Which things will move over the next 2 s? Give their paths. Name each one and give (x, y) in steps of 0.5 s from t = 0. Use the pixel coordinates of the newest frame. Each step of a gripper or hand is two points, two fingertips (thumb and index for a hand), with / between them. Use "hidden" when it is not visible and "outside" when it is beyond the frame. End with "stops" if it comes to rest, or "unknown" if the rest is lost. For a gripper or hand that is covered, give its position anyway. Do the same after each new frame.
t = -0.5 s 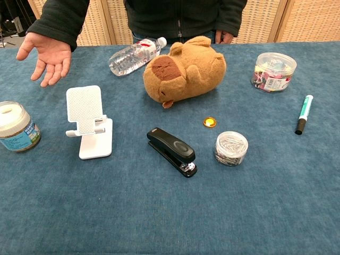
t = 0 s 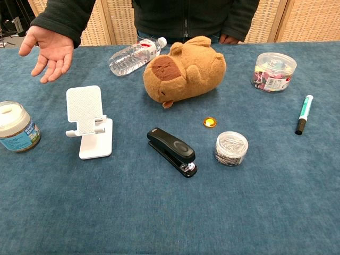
jar with blue label and white lid: (15, 126) (15, 126) (14, 126) (13, 53) (21, 34)
robot gripper: outside (15, 79)/(0, 114) (26, 108)/(12, 135) (16, 31)/(5, 58) (25, 12)/(19, 39)
human hand on the left: (21, 55)/(33, 75) (28, 57)/(40, 76) (24, 57)/(36, 76) (21, 55)/(32, 75) (18, 52)/(25, 70)

